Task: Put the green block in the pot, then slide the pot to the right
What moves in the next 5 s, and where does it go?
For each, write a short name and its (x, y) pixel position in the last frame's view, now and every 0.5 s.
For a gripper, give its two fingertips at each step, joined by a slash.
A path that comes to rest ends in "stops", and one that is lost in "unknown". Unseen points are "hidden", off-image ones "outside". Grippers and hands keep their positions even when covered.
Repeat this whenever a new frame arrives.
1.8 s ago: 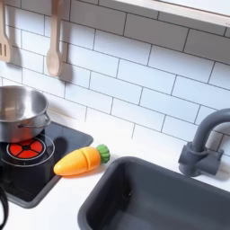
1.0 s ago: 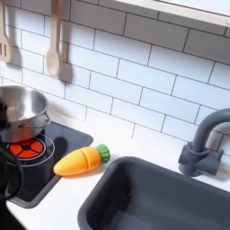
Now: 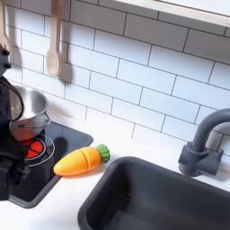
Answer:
black robot gripper: (3, 199)/(0, 189) (3, 173)/(0, 163) outside outside outside outside outside outside outside outside outside

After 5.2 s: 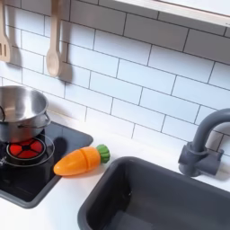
green block: hidden hidden hidden hidden hidden hidden (1, 98) (3, 96) (11, 115) stops
black robot gripper: outside outside outside (0, 134)/(0, 130) (2, 124)/(0, 120) (5, 112)/(0, 109) (9, 105)/(0, 102) (11, 102)/(0, 98) (13, 102)/(0, 97) (14, 106)/(0, 100) (18, 114)/(0, 107)

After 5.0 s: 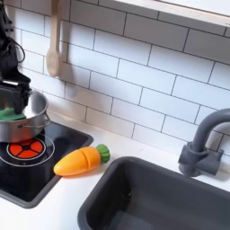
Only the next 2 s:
green block: (11, 115) (12, 119) (13, 125) (20, 133) (24, 137)
silver metal pot: (17, 114) (19, 118) (22, 124) (27, 134) (30, 138)
black robot gripper: (18, 114)/(0, 107) (23, 124)/(0, 118) (26, 134)/(0, 127) (36, 142)/(5, 134) (40, 146)/(9, 138)

